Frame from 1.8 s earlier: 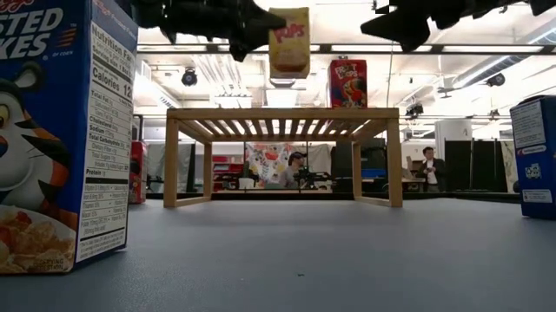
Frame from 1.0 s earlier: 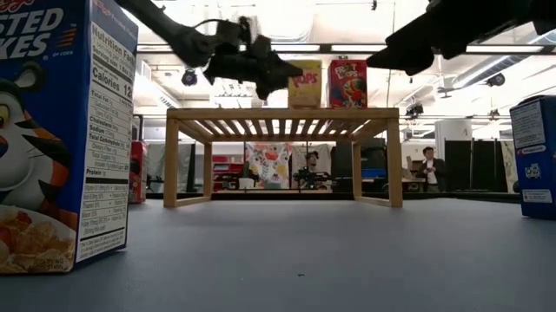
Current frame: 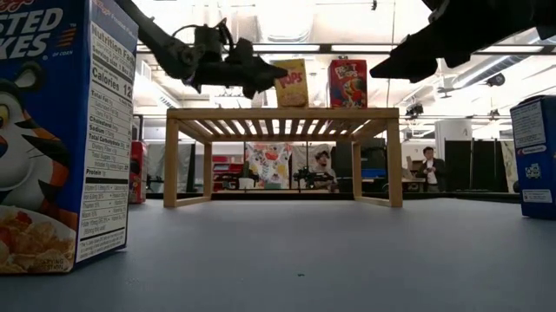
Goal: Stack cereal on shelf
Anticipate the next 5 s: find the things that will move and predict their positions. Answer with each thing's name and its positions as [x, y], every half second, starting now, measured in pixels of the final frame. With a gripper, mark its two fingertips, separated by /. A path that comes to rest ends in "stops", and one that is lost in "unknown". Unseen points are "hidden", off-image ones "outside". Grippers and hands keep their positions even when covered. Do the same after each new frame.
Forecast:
yellow Corn Pops box: [292, 85] [290, 90] [289, 94] stops
robot's left gripper: [295, 65]/[296, 59] [290, 74]/[292, 68] [293, 82]/[294, 76] [293, 85]/[294, 77] [281, 77]/[282, 69] [219, 81]/[220, 75] [163, 110]/[162, 107] [152, 130]/[150, 131] [153, 128]/[151, 127] [155, 103]/[154, 102] [158, 122]/[154, 122]
robot's right gripper: [391, 59]/[376, 71] [384, 53]/[372, 66] [384, 52]/[372, 66] [384, 52]/[372, 66] [384, 52]/[372, 66] [384, 51]/[372, 65] [383, 49]/[371, 64] [381, 43]/[370, 59] stops

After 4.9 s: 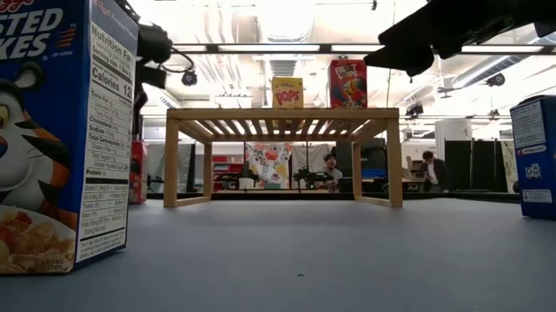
red Froot Loops box: [131, 172] [131, 172] [129, 170] [126, 168] [128, 154] [148, 90] [182, 48] [243, 36] [281, 54] [278, 50] [272, 55]
robot's left gripper: [158, 118]/[155, 118] [158, 131]/[155, 130] [158, 133]/[155, 132] [154, 136]/[151, 135] [148, 122]/[147, 120] [174, 65]/[172, 59] [201, 22]/[198, 13] [258, 10]/outside [291, 24]/[290, 13] [301, 20]/[299, 9] [297, 25]/[296, 15]
robot's right gripper: [381, 44]/[370, 60] [381, 44]/[370, 60] [381, 44]/[370, 60] [381, 44]/[370, 60] [381, 44]/[370, 60] [378, 47]/[370, 61] [362, 51]/[363, 68] [354, 40]/[357, 57] [348, 32]/[352, 49] [316, 54]/[322, 69] [313, 47]/[317, 64]

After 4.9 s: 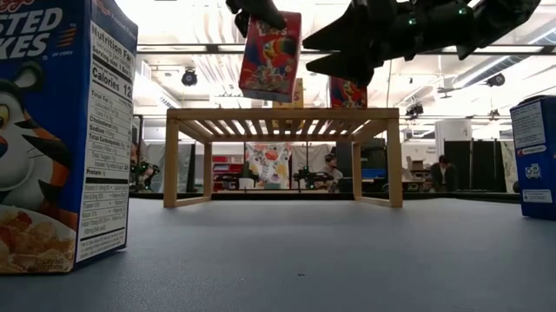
red Froot Loops box: [271, 56] [278, 50] [284, 43] [287, 41] [299, 40] [343, 26] [367, 28] [361, 52] [354, 75] stops
robot's left gripper: [296, 26]/[295, 16] [303, 18]/[302, 7] [311, 7]/outside [310, 8]/outside outside outside outside outside outside stops
robot's right gripper: [314, 46]/[317, 64] [312, 44]/[316, 61] [312, 37]/[314, 55] [312, 40]/[313, 51] [319, 37]/[320, 47] [371, 11]/[369, 21] [388, 31]/[384, 39] [379, 58]/[375, 65] [373, 72]/[369, 79] [374, 76]/[370, 82] [375, 78]/[370, 86]

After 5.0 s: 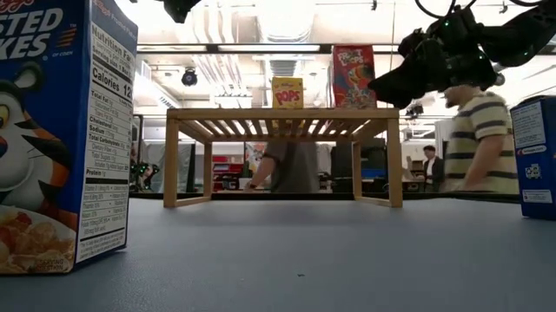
robot's left gripper: outside outside outside outside outside [265, 4]/outside outside [180, 31]/[171, 3] outside outside outside
robot's right gripper: [375, 78]/[370, 86] [385, 81]/[381, 89] [401, 57]/[395, 69] [407, 41]/[396, 55] [415, 36]/[400, 52] [426, 34]/[407, 53] [433, 31]/[411, 52] [435, 27]/[412, 46] [433, 15]/[410, 35] [421, 14]/[400, 35] [408, 25]/[389, 46]

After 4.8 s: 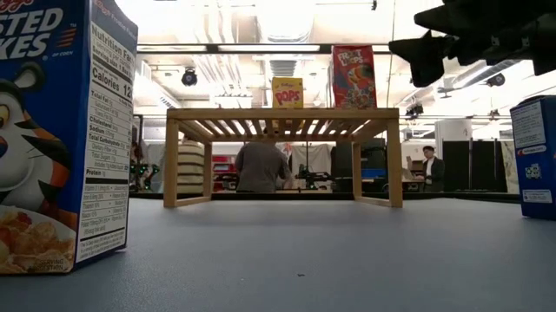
yellow Corn Pops box: hidden hidden hidden hidden hidden hidden hidden hidden [168, 3] [212, 8] [246, 19]

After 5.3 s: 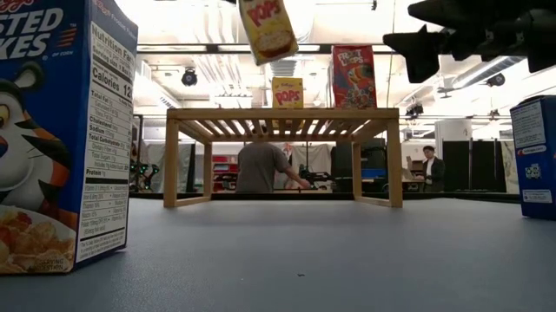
yellow Corn Pops box: [266, 25] [276, 52] [285, 72] [293, 82] [292, 84] [291, 86] stops
robot's left gripper: outside [273, 36]/[276, 30] [285, 35]/[287, 31] [297, 51]/[299, 48] [295, 55]/[297, 51] [294, 60]/[296, 56] [294, 60]/[296, 55] [290, 55]/[294, 47] [259, 28]/[262, 18] outside [207, 3]/outside
robot's right gripper: [407, 17]/[388, 39] [406, 7]/[387, 29] outside/[387, 16] outside/[387, 16] [406, 3]/[387, 20] [406, 3]/[387, 20] [406, 3]/[387, 20] [406, 3]/[387, 20] [406, 3]/[387, 20] [406, 2]/[387, 20] [431, 8]/[404, 33]

